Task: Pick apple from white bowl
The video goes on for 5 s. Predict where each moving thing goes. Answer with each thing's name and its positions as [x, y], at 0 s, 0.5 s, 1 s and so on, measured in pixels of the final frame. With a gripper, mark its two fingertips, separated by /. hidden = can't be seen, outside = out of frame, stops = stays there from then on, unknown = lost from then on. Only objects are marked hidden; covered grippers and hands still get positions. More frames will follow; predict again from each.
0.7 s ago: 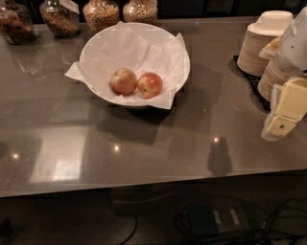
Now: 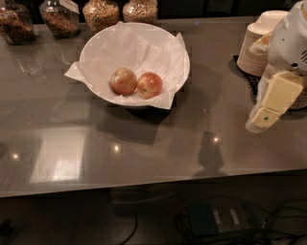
robot gripper with yellow fingers: [252, 129]/[251, 50] [220, 112]/[223, 52] [188, 95]/[195, 54] [165, 84]/[176, 56] [164, 86]/[174, 57] [155, 86]/[165, 60] [148, 88]/[158, 64] [145, 87]/[153, 66] [143, 90]/[152, 69] [143, 93]/[152, 71] [142, 94]/[152, 72]

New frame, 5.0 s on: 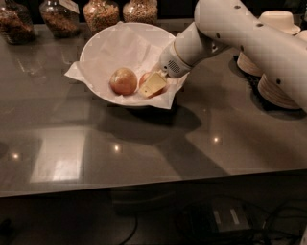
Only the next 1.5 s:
red apple: [153, 85] [152, 85] [150, 82] [151, 72]
robot gripper with yellow fingers: [142, 94]/[152, 72] [142, 95]/[151, 73] [142, 92]/[148, 70] [146, 84]/[149, 59]

